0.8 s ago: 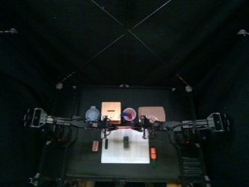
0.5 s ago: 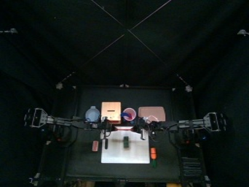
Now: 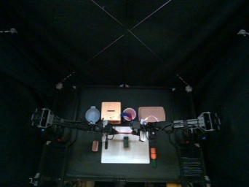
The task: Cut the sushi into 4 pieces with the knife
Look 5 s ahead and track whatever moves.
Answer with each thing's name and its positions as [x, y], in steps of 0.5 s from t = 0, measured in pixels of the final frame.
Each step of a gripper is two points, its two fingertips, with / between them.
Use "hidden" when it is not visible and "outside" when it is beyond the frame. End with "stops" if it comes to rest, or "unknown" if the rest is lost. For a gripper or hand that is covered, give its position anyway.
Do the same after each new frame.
red knife: [125, 133] [125, 136] [125, 137] [126, 139] [127, 141] [127, 138] [127, 138] [126, 141] [126, 143] stops
sushi piece with green filling: [126, 138] [126, 138] [126, 138] [126, 139] [126, 139] [126, 135] stops
robot's left gripper: [117, 135]/[117, 135] [118, 138]/[118, 139] [119, 139]/[118, 139] [118, 142]/[118, 142] [118, 142]/[118, 143] [119, 137]/[119, 137] [119, 138]/[119, 138] [118, 143]/[118, 143] stops
robot's right gripper: [133, 135]/[133, 134] [133, 137]/[133, 137] [134, 138]/[134, 137] [134, 140]/[134, 139] [134, 140]/[134, 140] [134, 136]/[134, 135] [133, 138]/[133, 137] [134, 142]/[134, 142] stops

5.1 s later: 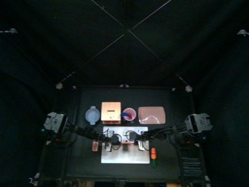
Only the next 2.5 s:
robot's left gripper: [120, 142]/[120, 143] [120, 140]/[120, 140] [118, 145]/[118, 146] [118, 148]/[118, 148] stops
robot's right gripper: [134, 142]/[134, 141] [133, 139]/[133, 138] [133, 145]/[133, 144] [133, 146]/[133, 145] stops

